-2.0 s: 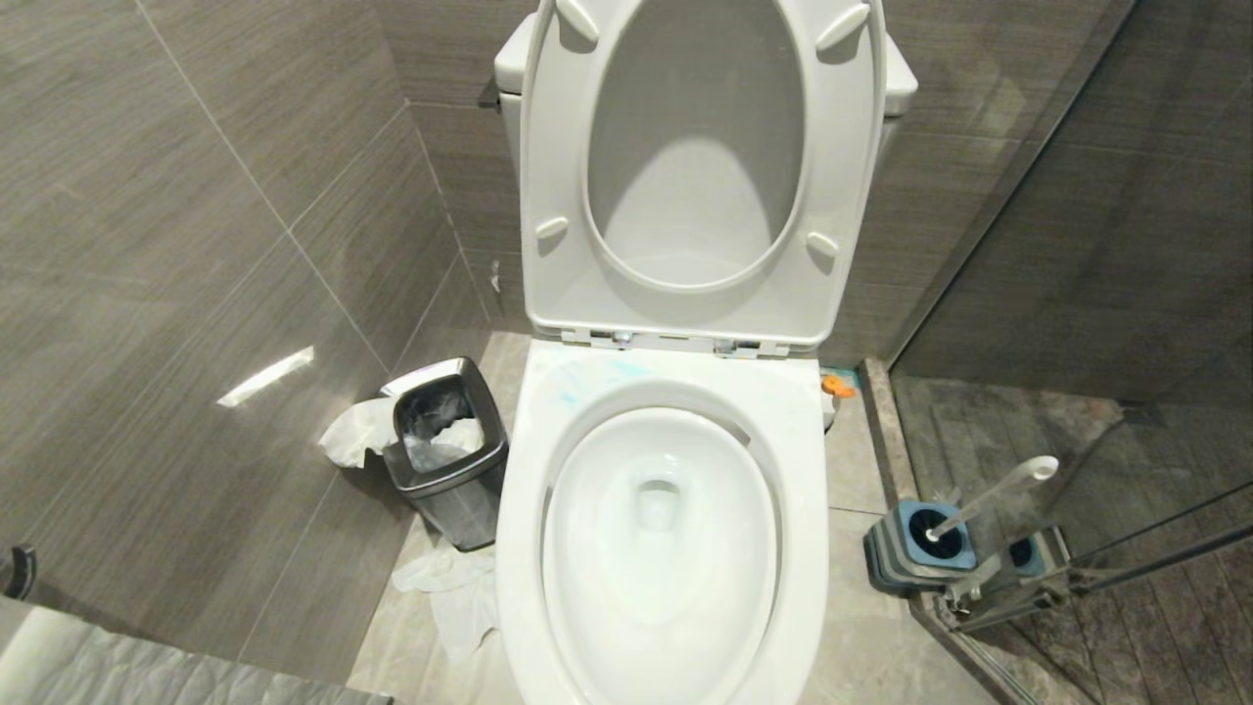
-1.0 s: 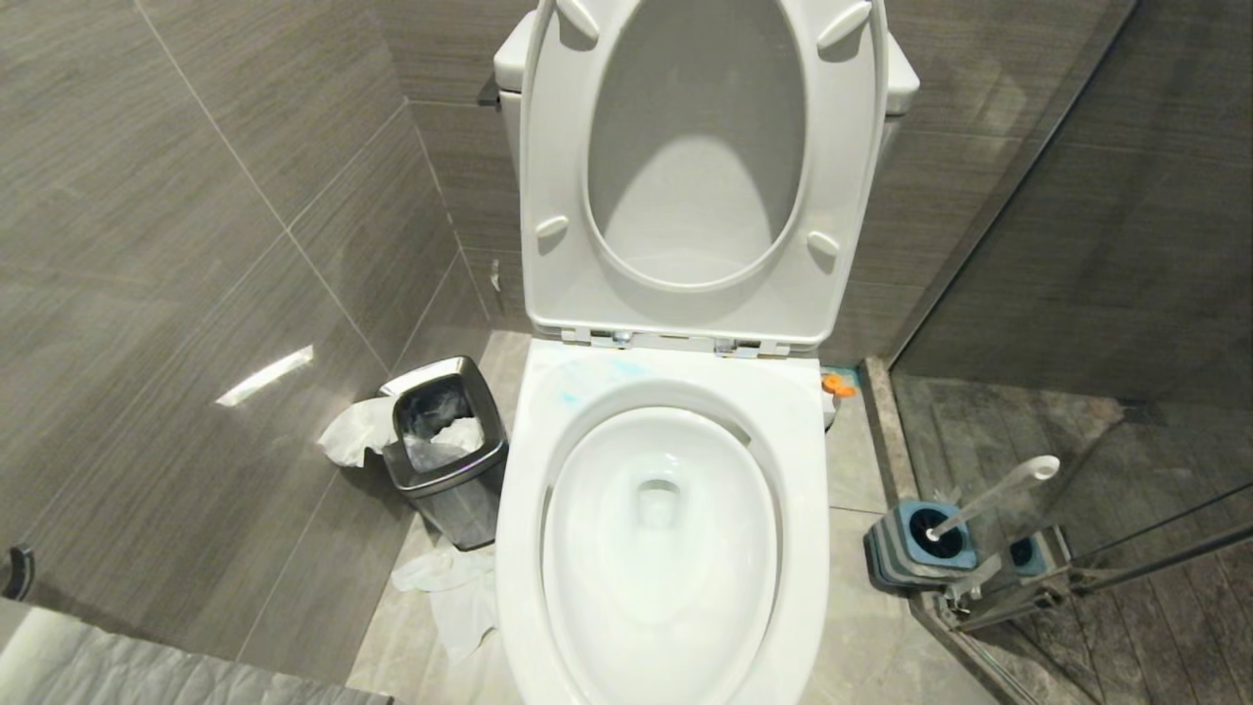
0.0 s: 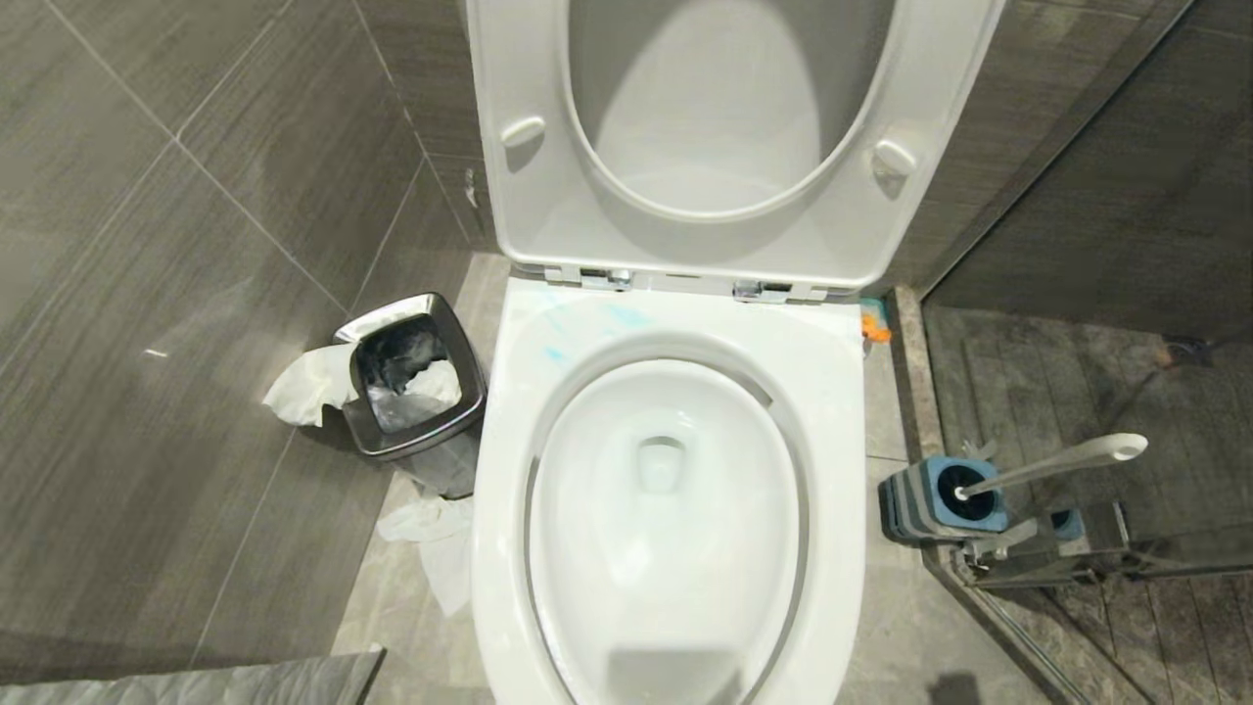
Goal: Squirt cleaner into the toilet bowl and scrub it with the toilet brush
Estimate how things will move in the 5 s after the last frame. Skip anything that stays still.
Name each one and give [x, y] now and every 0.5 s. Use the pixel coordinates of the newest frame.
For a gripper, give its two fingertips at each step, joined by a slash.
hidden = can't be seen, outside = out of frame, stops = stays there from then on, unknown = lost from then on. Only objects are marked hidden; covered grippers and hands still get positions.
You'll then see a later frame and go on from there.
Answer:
white cleaner bottle with orange cap: [840, 366] [858, 350] [869, 343] stops
robot's right gripper: outside outside outside [1129, 567]/[1131, 567] [1021, 474]/[1022, 474] [965, 436]/[967, 436] [947, 435]/[948, 435] [906, 392]/[949, 392] [882, 378]/[943, 372] [866, 358]/[932, 352] [848, 342]/[914, 335]

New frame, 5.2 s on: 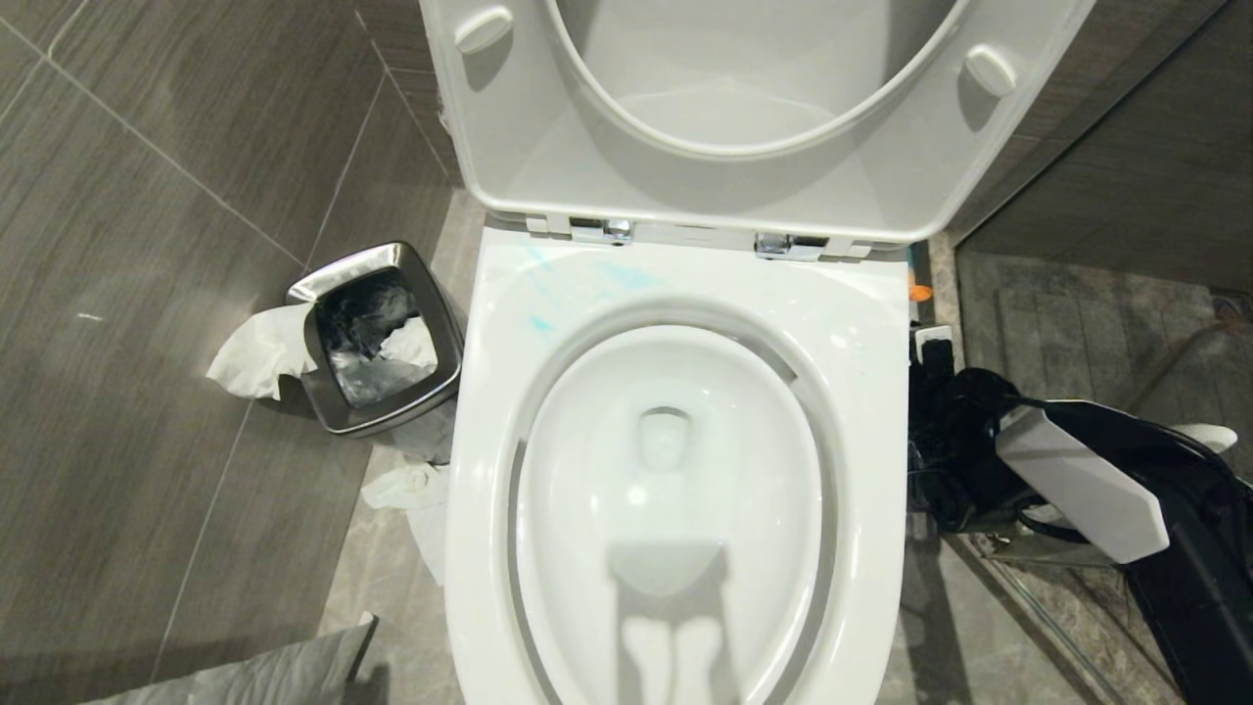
robot's right gripper: [844, 335]/[912, 326] [836, 337]/[903, 326] [834, 330]/[901, 319] [836, 320]/[904, 310] [830, 326]/[896, 316] [828, 322]/[893, 313] [826, 322]/[891, 312] [840, 319]/[878, 314] [848, 312]/[880, 308] [848, 327]/[880, 323] [838, 359]/[869, 354]

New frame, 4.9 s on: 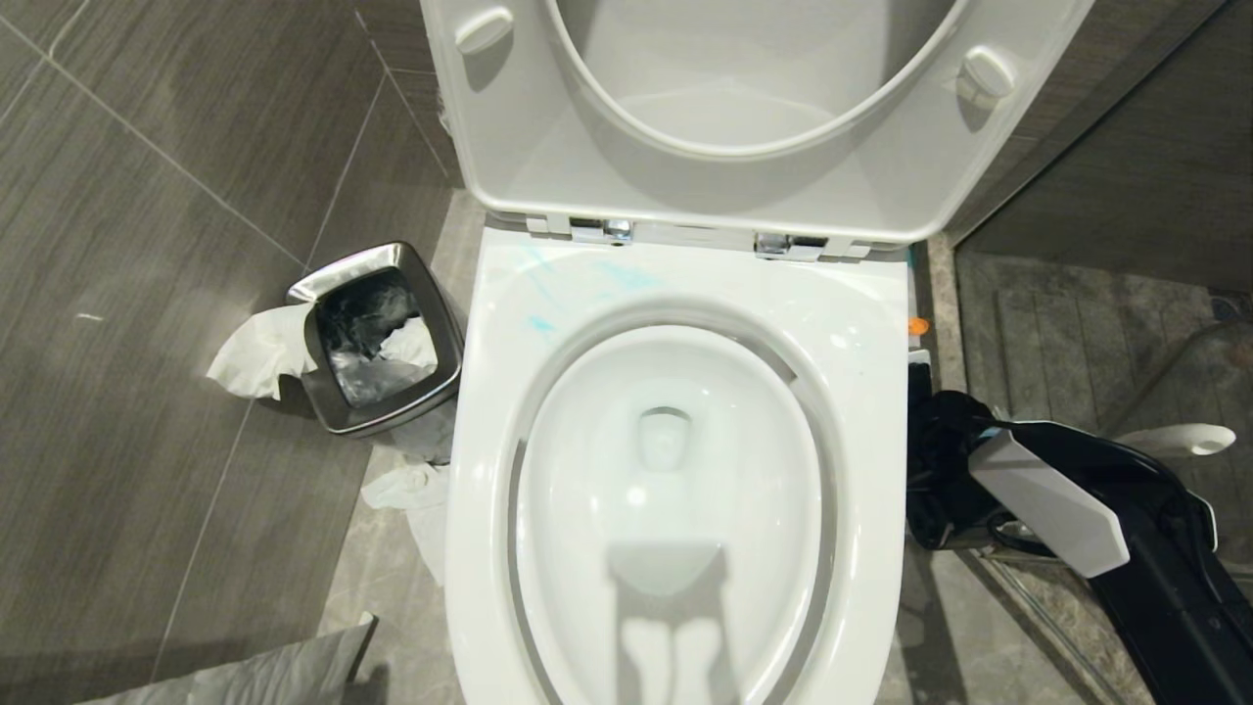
white cleaner bottle with orange cap: [863, 364] [862, 368] [861, 368] [861, 368] [861, 368] [861, 368] [861, 366] [871, 341] [902, 299] [983, 224] [1116, 151]
robot's right gripper: [838, 357]/[869, 352] [832, 370]/[873, 364] [832, 374]/[889, 366] [829, 349]/[893, 344] [823, 347]/[887, 340] [833, 339]/[873, 334] [838, 338]/[870, 334] [852, 315]/[887, 311] [882, 279]/[921, 275] [961, 207]/[1010, 203] [1099, 137]/[1166, 133]

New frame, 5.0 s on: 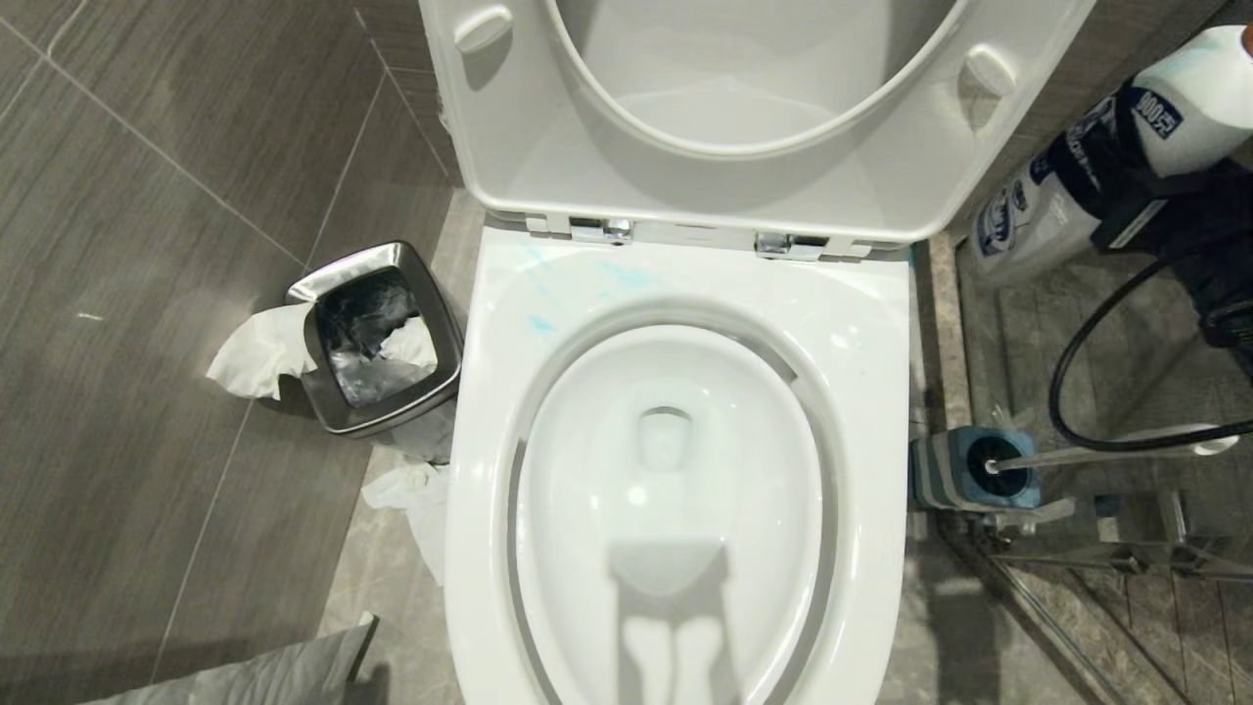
white cleaner bottle with orange cap: [1116, 151] [1208, 186] [1229, 210] [1245, 234] [1251, 251] [1224, 286] [1193, 312] [1156, 300] [1049, 288] [978, 323] [929, 336]
robot's right gripper: [1099, 137]/[1166, 133] outside outside outside outside outside outside [1188, 246]/outside [1018, 260]/[1096, 244] [935, 308]/[1002, 277] [891, 312]/[951, 268]

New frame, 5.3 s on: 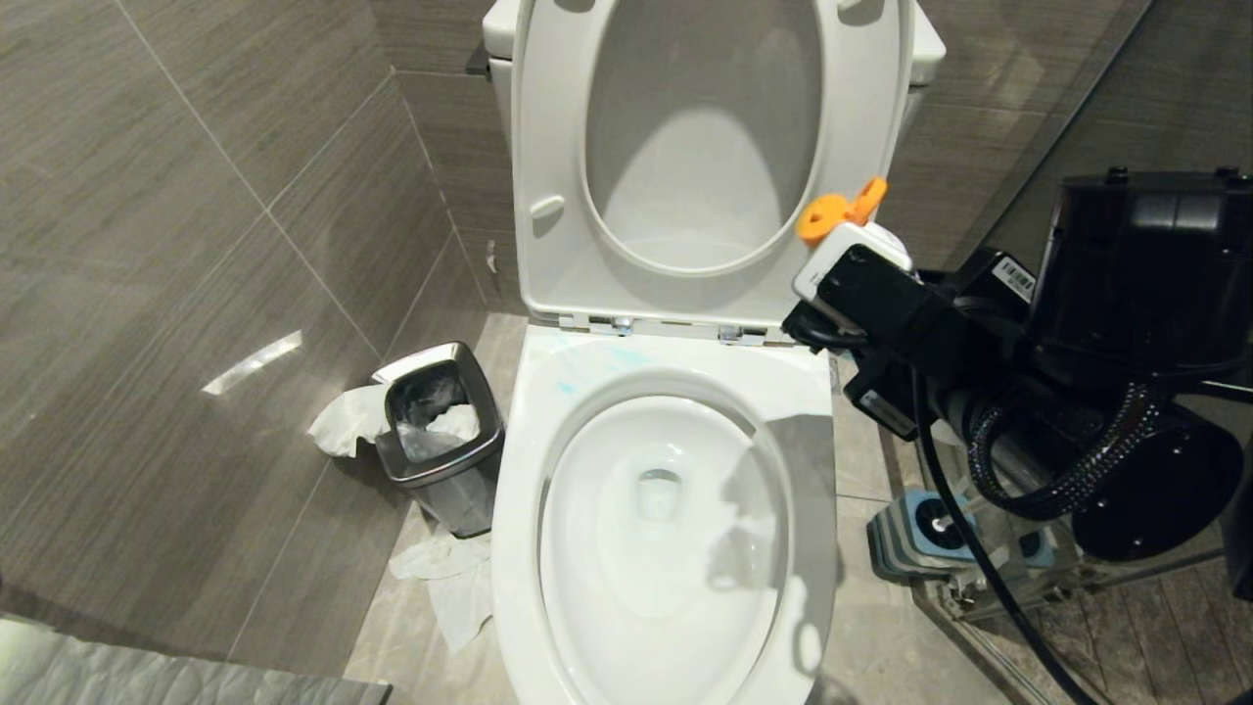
white cleaner bottle with orange cap: [905, 343] [901, 330] [880, 303] [863, 267] [832, 247] [814, 250] [807, 241] stops
robot's right gripper: [860, 325]/[910, 273] [858, 327]/[885, 266] [845, 324]/[847, 263] [844, 309]/[830, 251] [840, 277]/[820, 221] [828, 283]/[806, 228] [807, 276]/[786, 224] [797, 276]/[774, 227] [790, 283]/[766, 235] [789, 285]/[766, 240] [787, 287]/[767, 248]

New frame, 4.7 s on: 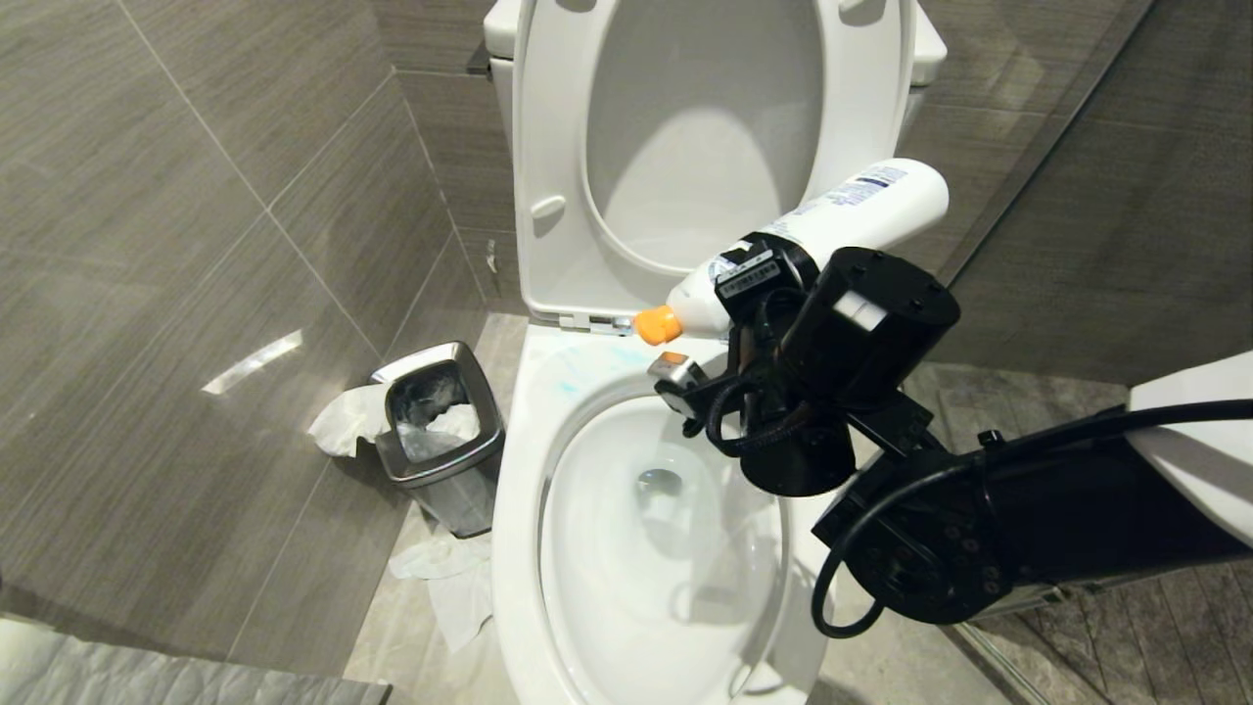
white cleaner bottle with orange cap: [801, 245] [802, 239] [812, 239] [818, 241] [833, 255] [851, 268] [901, 266] [958, 268] [1012, 278] [1051, 281] [1059, 284]
robot's right gripper: [788, 287]/[765, 243] [789, 287]/[768, 248] [793, 286]/[776, 246] [797, 286]/[786, 244] [802, 299]/[800, 255] [833, 303]/[839, 257] [881, 299]/[895, 250] [943, 295]/[969, 246] [971, 292]/[1009, 247] [1012, 271]/[1061, 232] [1013, 280]/[1066, 251]

